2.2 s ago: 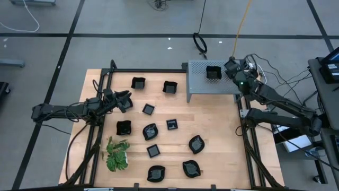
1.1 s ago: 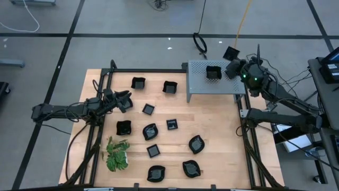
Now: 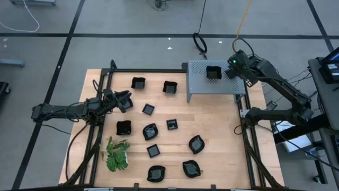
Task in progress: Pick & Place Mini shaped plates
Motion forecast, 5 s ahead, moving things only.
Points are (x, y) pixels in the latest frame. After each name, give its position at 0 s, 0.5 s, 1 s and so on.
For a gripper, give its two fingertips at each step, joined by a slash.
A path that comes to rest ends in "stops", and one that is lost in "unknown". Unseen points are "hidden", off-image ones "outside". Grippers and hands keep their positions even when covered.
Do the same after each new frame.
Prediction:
robot's left gripper: (130, 91)/(132, 94) (130, 91)/(132, 94) (130, 91)/(132, 94) (130, 91)/(132, 94) (130, 91)/(132, 94) (130, 91)/(132, 94) (130, 91)/(132, 94) (130, 91)/(132, 93) (123, 83)/(124, 84) (119, 79)/(119, 80) (130, 74)/(133, 77)
robot's right gripper: (238, 70)/(238, 70) (234, 76)/(234, 76) (234, 74)/(234, 74) (233, 73)/(234, 74) (234, 68)/(236, 70) (239, 47)/(241, 48) (231, 41)/(234, 40) (229, 43)/(231, 41) (227, 42)/(229, 39) (221, 42)/(222, 40) (219, 42)/(221, 40)

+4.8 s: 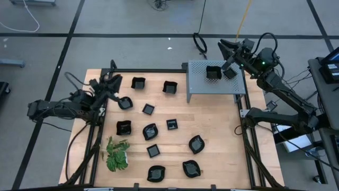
black wavy square dish: (138, 83) (138, 83) (138, 83) (138, 83) (138, 83) (141, 84) (156, 88) (173, 100) (189, 111) (192, 118) (191, 118)
robot's left gripper: (122, 75)/(123, 77) (138, 68)/(142, 70) (144, 80)/(148, 80) (143, 82)/(147, 83) (143, 85)/(146, 87) (145, 86)/(145, 86) (158, 91)/(158, 91) (172, 113)/(172, 113) (184, 117)/(184, 118) (187, 122)/(187, 123) (188, 120)/(187, 123)
robot's right gripper: (219, 42)/(221, 40) (219, 42)/(221, 40) (219, 42)/(221, 40) (219, 42)/(221, 40) (219, 42)/(221, 40) (219, 42)/(221, 40) (219, 42)/(221, 40) (216, 43)/(218, 41) (208, 48)/(210, 46) (204, 54)/(205, 52) (203, 55)/(205, 53)

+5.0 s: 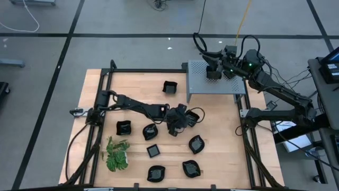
black wavy square dish: (169, 87) hidden hidden hidden (171, 88) (172, 88) (175, 95) (178, 101) (179, 121) (181, 143) (181, 144)
robot's left gripper: (188, 120)/(187, 123) (176, 90)/(177, 95) (171, 91)/(171, 96) (170, 93)/(170, 97) (171, 89)/(170, 93) (171, 87)/(171, 91) (169, 88)/(169, 89) (174, 106)/(174, 106) (175, 126)/(175, 126) (175, 151)/(175, 151) (175, 149)/(175, 150)
robot's right gripper: (203, 55)/(205, 53) (204, 55)/(205, 53) (204, 56)/(205, 53) (204, 56)/(205, 53) (204, 57)/(205, 54) (204, 57)/(205, 54) (204, 57)/(205, 55) (203, 59)/(204, 57) (202, 63)/(203, 60) (202, 76)/(202, 73) (199, 85)/(199, 82)

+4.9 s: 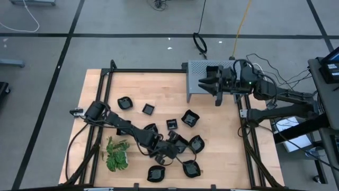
black wavy square dish: (190, 118) (190, 118) (190, 118) (190, 118) (190, 118) (190, 118) (192, 113) (194, 107) (202, 91) (216, 65) (213, 65)
robot's left gripper: (176, 149)/(176, 149) (180, 146)/(179, 149) (182, 139)/(181, 145) (171, 110)/(173, 117) (165, 107)/(166, 114) (164, 109)/(165, 116) (164, 109)/(165, 115) (164, 109)/(165, 115) (164, 108)/(165, 115) (165, 105)/(166, 112) (165, 105)/(166, 112)
robot's right gripper: (199, 84)/(199, 81) (199, 87)/(199, 84) (199, 102)/(199, 98) (190, 115)/(191, 110) (195, 126)/(194, 122) (196, 125)/(194, 122) (193, 122)/(193, 122) (192, 117)/(192, 117) (201, 97)/(201, 97) (210, 76)/(210, 76) (213, 73)/(213, 73)

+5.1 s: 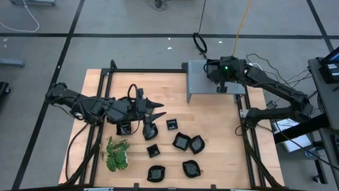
black wavy square dish: (182, 141) (182, 141) (182, 141) (182, 141) (182, 141) (182, 141) (183, 142) (184, 142) (189, 130) (201, 99) (213, 67)
robot's left gripper: (165, 105)/(166, 112) (165, 105)/(166, 112) (165, 105)/(166, 112) (165, 105)/(166, 112) (165, 105)/(166, 112) (164, 106)/(166, 113) (163, 107)/(165, 114) (163, 107)/(164, 114) (163, 107)/(164, 114) (162, 101)/(164, 108) (164, 89)/(167, 95)
robot's right gripper: (214, 73)/(214, 73) (214, 76)/(214, 76) (214, 76)/(214, 76) (214, 77)/(214, 74) (203, 103)/(203, 100) (193, 124)/(193, 121) (185, 137)/(186, 132) (184, 140)/(185, 136) (184, 135)/(184, 135) (198, 89)/(198, 89) (215, 70)/(215, 70)

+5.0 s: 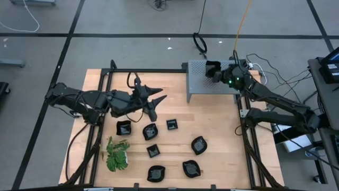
small black square plate: (172, 124) (172, 124) (172, 124) (172, 124) (172, 124) (172, 124) (172, 124) (172, 124) (172, 124) (172, 125) (173, 114)
robot's left gripper: (164, 89)/(167, 95) (164, 88)/(167, 94) (164, 88)/(167, 94) (164, 89)/(167, 94) (162, 95)/(165, 101) (163, 113)/(165, 118) (165, 114)/(166, 119) (161, 108)/(162, 114) stops
robot's right gripper: (215, 70)/(215, 70) (217, 69)/(217, 69) (217, 70)/(217, 70) (216, 67)/(219, 67) (216, 62)/(219, 61) (204, 80)/(205, 76) (186, 109)/(187, 104) (178, 131)/(177, 126) (173, 132)/(173, 127) (174, 130)/(174, 128) (174, 122)/(174, 122)

